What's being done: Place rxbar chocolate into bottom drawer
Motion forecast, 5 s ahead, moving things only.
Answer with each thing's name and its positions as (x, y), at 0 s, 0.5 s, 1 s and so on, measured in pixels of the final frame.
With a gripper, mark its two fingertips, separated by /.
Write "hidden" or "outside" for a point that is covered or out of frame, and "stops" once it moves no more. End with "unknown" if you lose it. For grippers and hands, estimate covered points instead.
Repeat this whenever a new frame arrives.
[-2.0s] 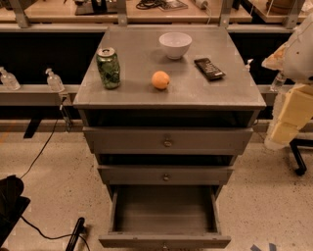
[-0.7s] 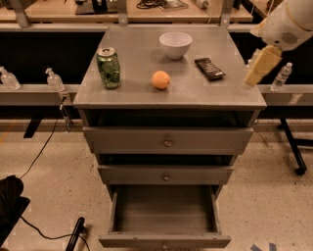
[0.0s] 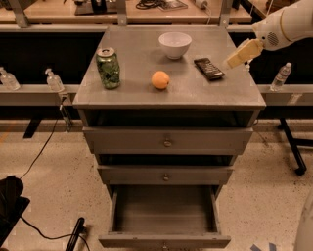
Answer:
black rxbar chocolate bar: (210, 69) (210, 69) (210, 68) (209, 68) (209, 67) (209, 66) (204, 68) (226, 64) (235, 70) (239, 83) (231, 94)
robot gripper with yellow fingers: (225, 67)/(224, 63) (220, 67)/(219, 64) (215, 69)/(214, 65) (211, 71)/(210, 67) (206, 74)/(206, 69) (211, 71)/(210, 67) (213, 69)/(212, 65) (237, 61)/(235, 55) (247, 66)/(245, 60) (250, 78)/(248, 72) (243, 90)/(241, 83)

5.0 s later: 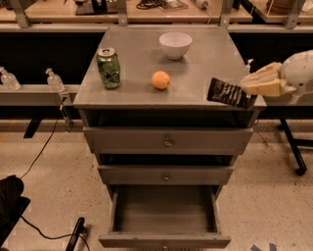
black rxbar chocolate bar: (231, 94) (229, 99) (229, 104) (219, 130) (202, 170) (199, 183) (202, 183) (204, 190) (202, 199) (198, 202) (197, 202)
robot gripper with yellow fingers: (243, 90)/(241, 83) (241, 97)/(238, 90) (241, 101)/(238, 95) (230, 129)/(228, 123) (212, 168)/(210, 164) (209, 181)/(207, 176) (211, 182)/(209, 178) (212, 191)/(211, 186) (210, 199)/(208, 195) (207, 203)/(205, 199) (204, 204)/(202, 200)

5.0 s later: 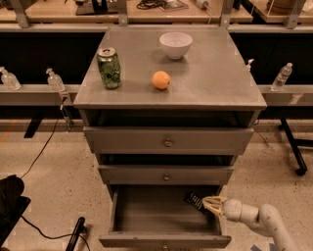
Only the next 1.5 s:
black rxbar chocolate bar: (197, 202) (193, 204) (190, 206) (187, 207)
robot gripper with yellow fingers: (204, 204)/(202, 200) (198, 206)/(197, 201) (191, 208)/(192, 202) (187, 209)/(188, 203)

